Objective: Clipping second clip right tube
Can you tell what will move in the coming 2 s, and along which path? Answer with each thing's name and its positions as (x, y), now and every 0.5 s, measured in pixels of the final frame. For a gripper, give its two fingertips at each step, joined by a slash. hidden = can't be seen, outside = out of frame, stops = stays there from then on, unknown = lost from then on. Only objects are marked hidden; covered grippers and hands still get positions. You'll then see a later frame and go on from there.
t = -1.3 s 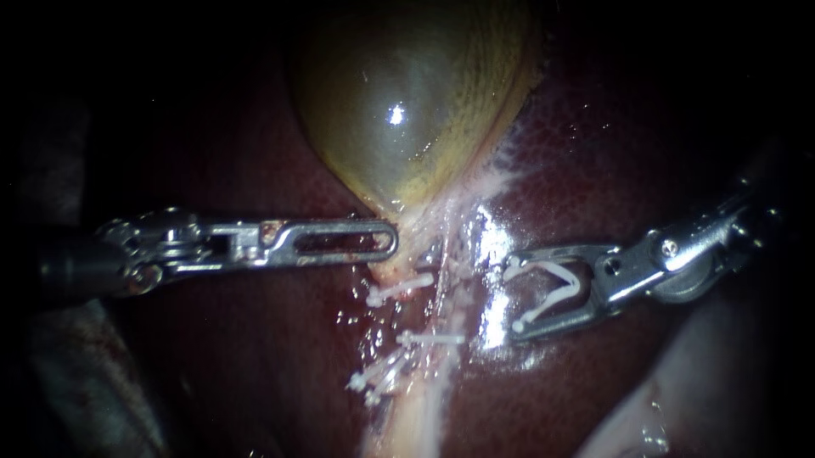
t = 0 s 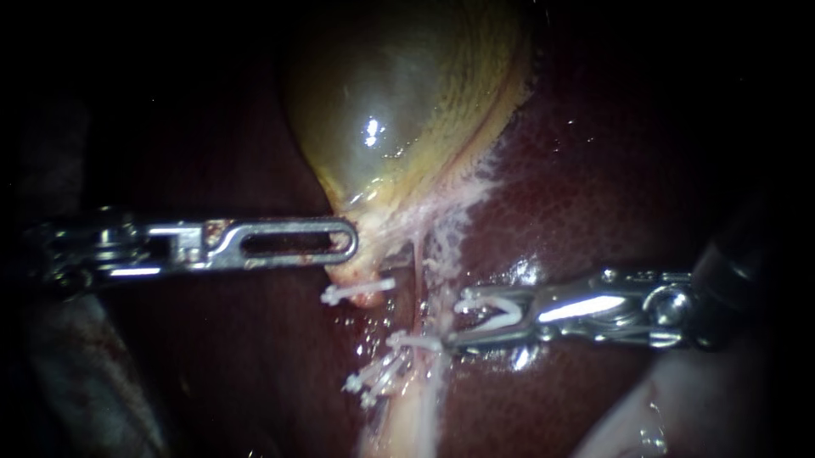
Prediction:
white surgical clip: (485, 316) (461, 317) (437, 318) (418, 323) (409, 326)
right gripper: (460, 294)/(442, 342) (440, 297)/(419, 340) (420, 300)/(396, 337) (397, 310)/(378, 341) (387, 316)/(371, 345)

